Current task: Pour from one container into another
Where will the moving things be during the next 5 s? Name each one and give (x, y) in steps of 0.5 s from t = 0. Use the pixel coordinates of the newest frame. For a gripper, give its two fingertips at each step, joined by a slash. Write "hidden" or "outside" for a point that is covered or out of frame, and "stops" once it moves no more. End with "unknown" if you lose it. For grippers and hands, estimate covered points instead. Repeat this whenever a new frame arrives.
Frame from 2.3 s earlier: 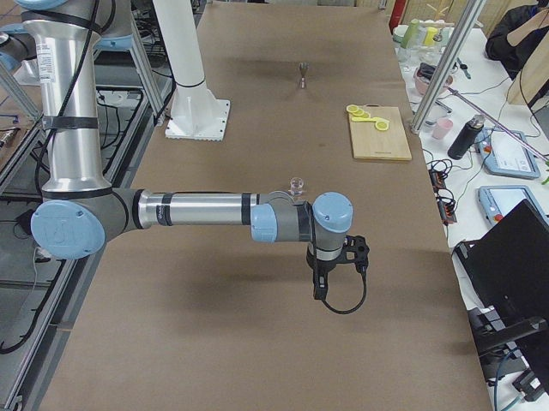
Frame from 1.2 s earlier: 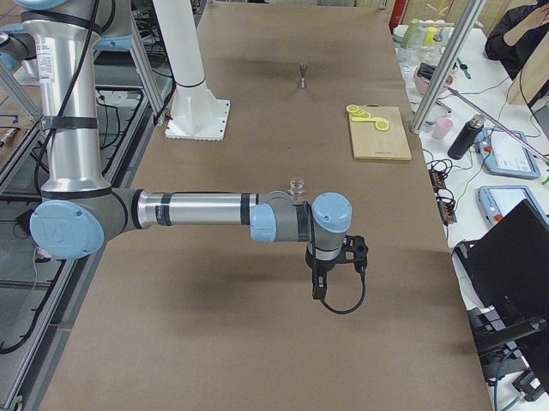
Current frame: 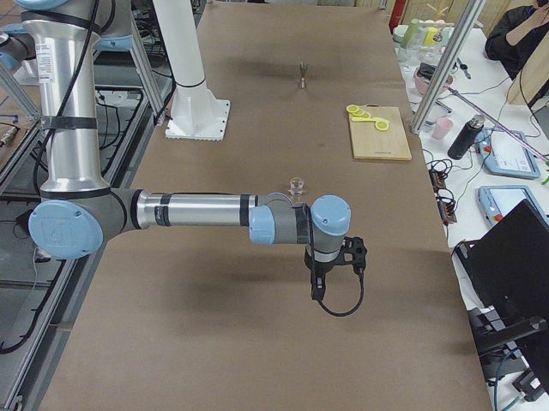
robot's left gripper: outside outside (318, 3)/(307, 9) (320, 21)/(306, 27) (316, 29)/(302, 35) (311, 37)/(298, 44) (304, 39)/(293, 47) (299, 41)/(290, 52) (291, 42)/(284, 53) (286, 43)/(280, 54) (286, 45)/(284, 55)
robot's right gripper: (315, 265)/(316, 294) (315, 264)/(316, 294) (315, 264)/(317, 294) (315, 264)/(316, 293) (319, 258)/(323, 286) (325, 231)/(333, 257) (317, 204)/(327, 229) (314, 192)/(326, 215) (301, 189)/(317, 209) (289, 192)/(310, 206) (283, 192)/(305, 201)

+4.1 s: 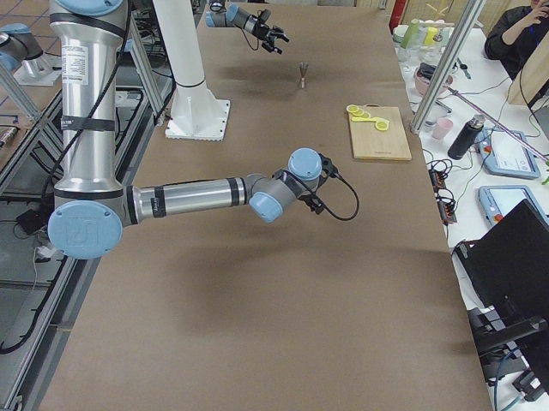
robot's left gripper: (288, 43)/(282, 53) (286, 43)/(281, 54) (286, 46)/(285, 56) (288, 52)/(287, 62) (296, 60)/(297, 70) (301, 65)/(302, 75) (304, 67)/(306, 77) (306, 70)/(308, 78) (307, 72)/(308, 80) (309, 75)/(309, 77) (315, 70)/(315, 72)
robot's right gripper: (295, 191)/(314, 209) (287, 192)/(309, 204) (280, 192)/(303, 201) (277, 193)/(299, 201) (276, 193)/(298, 201) (270, 195)/(292, 201) (280, 199)/(303, 204) (289, 193)/(312, 197) (288, 188)/(310, 190) stops

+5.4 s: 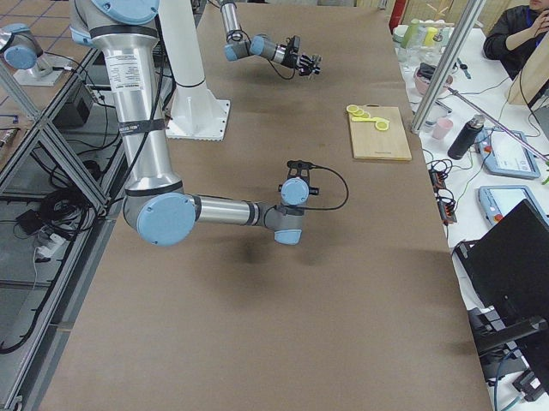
metal jigger: (314, 67) (314, 67) (314, 67) (307, 74) (300, 81) (302, 82) (305, 84) (307, 86) (308, 88) hidden hidden
robot's left gripper: (319, 70)/(319, 72) (321, 71)/(320, 74) (321, 70)/(320, 73) (314, 76)/(313, 79) (304, 86)/(302, 89) (305, 87)/(303, 90) (312, 88)/(310, 92) (313, 89)/(312, 93) (316, 92)/(314, 95) (324, 89)/(322, 92) (326, 91)/(324, 94)
robot's right gripper: (289, 188)/(311, 190) (291, 187)/(311, 189) (292, 188)/(308, 189) (294, 188)/(305, 189) (296, 187)/(307, 188) (304, 184)/(316, 185) (317, 174)/(329, 175) (319, 153)/(332, 154) (322, 135)/(334, 136) (328, 108)/(340, 109) (326, 93)/(339, 94)

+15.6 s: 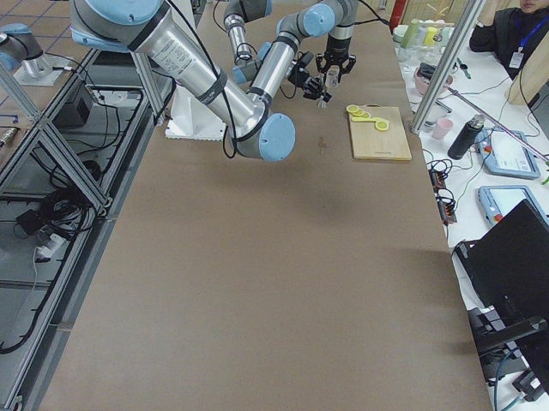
metal jigger: (324, 94) (324, 94) (324, 94) (324, 94) (324, 95) (324, 95) hidden hidden hidden hidden (329, 37)
small clear glass cup: (332, 77) (331, 79) (329, 81) (328, 83) (326, 86) (327, 89) (325, 98) (322, 110) hidden hidden hidden
robot's left gripper: (331, 97)/(329, 100) (330, 98)/(329, 100) (330, 98)/(329, 101) (330, 98)/(329, 100) (330, 98)/(328, 101) (329, 99)/(327, 102) (327, 95)/(325, 98) (323, 87)/(321, 89) (328, 71)/(326, 74) (339, 51)/(338, 53) (333, 41)/(332, 43)
robot's right gripper: (325, 82)/(337, 83) (321, 83)/(333, 83) (319, 87)/(331, 87) (320, 88)/(332, 89) (319, 90)/(331, 90) (320, 92)/(333, 92) (319, 101)/(332, 100) (315, 113)/(328, 112) (305, 129)/(318, 127) (301, 149)/(314, 147) (305, 167)/(317, 165)

